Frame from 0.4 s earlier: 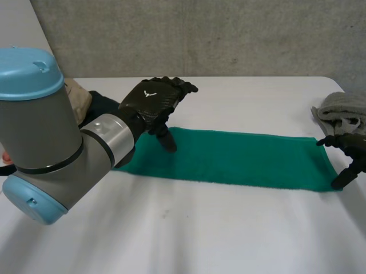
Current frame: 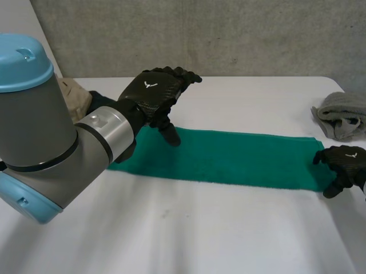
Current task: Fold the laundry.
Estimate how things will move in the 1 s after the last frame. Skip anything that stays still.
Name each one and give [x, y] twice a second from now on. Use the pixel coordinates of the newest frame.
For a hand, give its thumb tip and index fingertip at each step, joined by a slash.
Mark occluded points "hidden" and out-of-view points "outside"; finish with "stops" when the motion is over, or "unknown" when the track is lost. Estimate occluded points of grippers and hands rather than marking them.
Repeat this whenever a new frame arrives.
green towel: [224, 158] [239, 159] [216, 153]
left black-gloved robot hand: [177, 143]/[201, 80] [173, 142]/[197, 78] [124, 97]/[137, 26]
right black-gloved robot hand: [327, 195]/[315, 162] outside [201, 131]/[189, 123]

